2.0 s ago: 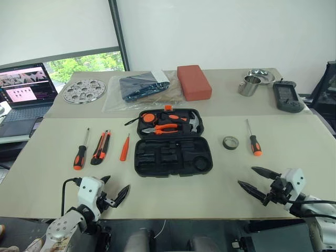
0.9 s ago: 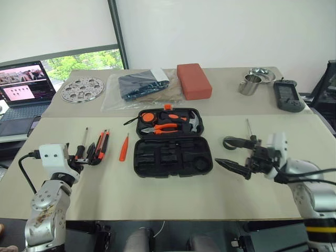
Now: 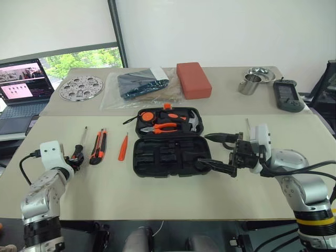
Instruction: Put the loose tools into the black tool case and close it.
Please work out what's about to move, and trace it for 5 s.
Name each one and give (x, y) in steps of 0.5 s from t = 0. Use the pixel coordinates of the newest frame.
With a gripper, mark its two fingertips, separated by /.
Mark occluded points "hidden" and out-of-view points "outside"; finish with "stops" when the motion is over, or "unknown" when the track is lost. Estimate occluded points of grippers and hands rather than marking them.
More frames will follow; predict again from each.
black and orange screwdriver: (80, 149) (71, 139) (144, 129) (161, 136) (159, 140) stops
left gripper: (74, 156)/(82, 155) (66, 147)/(75, 145) (139, 129)/(142, 133) (154, 134)/(153, 140) (153, 138)/(151, 144) (152, 138)/(151, 144) (156, 126)/(153, 149) (165, 125)/(164, 134) (167, 133)/(165, 137) (167, 136)/(165, 139) (169, 129)/(166, 136)
right gripper: (204, 136)/(197, 160) (205, 139)/(197, 162) (224, 135)/(213, 156) (231, 135)/(219, 155) (232, 133)/(218, 153) (232, 134)/(218, 154) (232, 138)/(218, 156) (231, 137)/(217, 155) (231, 139)/(218, 157) (232, 140)/(219, 158) (241, 137)/(226, 153)

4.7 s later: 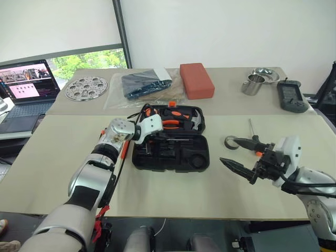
black and orange screwdriver: (254, 140) (254, 140) (254, 140) (253, 139) (235, 138) (191, 138) (178, 142) (177, 144) (176, 144) stops
black tool case: (170, 139) (169, 139) (169, 139) (169, 139) (168, 138) (168, 138) (167, 138) (166, 139) stops
left gripper: (168, 136)/(166, 139) (170, 124)/(167, 134) (169, 115)/(166, 134) (165, 112)/(164, 137) (156, 116)/(156, 140) (130, 126)/(134, 149) (124, 131)/(130, 153) (123, 131)/(130, 153) (124, 131)/(131, 153) stops
right gripper: (233, 140)/(219, 158) (247, 135)/(230, 149) (258, 135)/(239, 143) (260, 139)/(245, 142) (240, 140)/(234, 142) (197, 137)/(195, 142) (185, 136)/(185, 146) (184, 131)/(182, 148) (182, 125)/(181, 140) (177, 127)/(177, 135) (173, 137)/(174, 140)

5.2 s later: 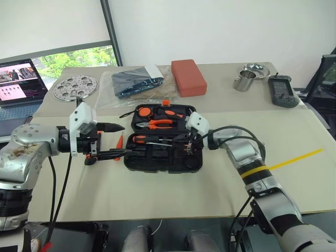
left gripper: (125, 129)/(132, 151) (127, 130)/(133, 152) (126, 130)/(133, 152) (120, 133)/(129, 152) (94, 140)/(113, 144) (86, 145)/(104, 143) (104, 143)/(125, 142) (112, 139)/(134, 138) (108, 136)/(129, 133) (103, 136)/(125, 134) (98, 136)/(121, 135)
right gripper: (172, 139)/(173, 142) (172, 142)/(172, 145) (171, 142)/(171, 146) (170, 141)/(170, 146) (172, 131)/(169, 146) (172, 126)/(167, 148) (175, 124)/(170, 148) (177, 124)/(172, 147) stops

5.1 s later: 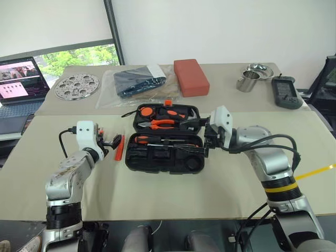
orange tester pen: (120, 147) (121, 147) (119, 146) (119, 138) (137, 119) (151, 141) (151, 149) stops
left gripper: (97, 137)/(120, 135) (111, 146)/(127, 144) (115, 146)/(123, 145) (115, 138)/(122, 140) (133, 118)/(136, 124) (146, 139)/(145, 145) (148, 145)/(146, 152) (150, 139)/(147, 154) (156, 132)/(154, 144) (157, 136)/(156, 139) (152, 141)/(152, 144)
right gripper: (179, 123)/(173, 146) (180, 123)/(174, 146) (179, 122)/(173, 144) (177, 117)/(170, 140) (183, 117)/(176, 140) (195, 128)/(187, 149) (196, 130)/(189, 151) (196, 130)/(189, 151) (196, 130)/(189, 151) (194, 131)/(187, 152) (193, 133)/(186, 154)

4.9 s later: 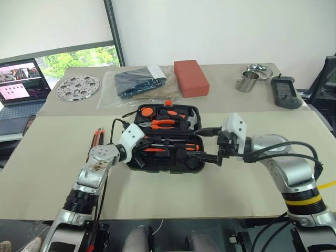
orange and black utility knife: (95, 147) (95, 147) (95, 147) (95, 147) (96, 147) (98, 144) (138, 138) (152, 155) (155, 161) (157, 162) (158, 162)
left gripper: (153, 140)/(152, 143) (151, 143)/(151, 146) (153, 148)/(152, 151) (97, 136)/(112, 134) (88, 144)/(107, 143) (93, 148)/(106, 148) (129, 137)/(136, 147) (143, 149)/(141, 164) (147, 152)/(143, 168) (154, 148)/(149, 168) (163, 148)/(161, 156)
right gripper: (193, 133)/(186, 154) (193, 133)/(185, 154) (192, 133)/(185, 154) (188, 128)/(180, 149) (183, 127)/(177, 148) (182, 127)/(175, 148) (193, 129)/(186, 149) (199, 130)/(192, 150) (199, 129)/(192, 150) (197, 130)/(190, 151) (195, 131)/(187, 152)

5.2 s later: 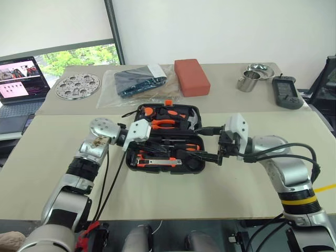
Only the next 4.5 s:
left gripper: (166, 148)/(166, 152) (164, 161)/(163, 165) (166, 158)/(165, 161) (171, 154)/(170, 157) (175, 153)/(174, 156) (176, 153)/(175, 156) (172, 156)/(171, 159) (170, 151)/(169, 159) (167, 136)/(167, 157) (166, 136)/(165, 162)
right gripper: (194, 131)/(186, 153) (195, 132)/(188, 153) (196, 132)/(188, 153) (196, 133)/(189, 154) (197, 133)/(190, 154) (199, 133)/(191, 154) (200, 133)/(192, 154) (207, 133)/(199, 153) (224, 134)/(216, 148) (226, 139)/(221, 144)

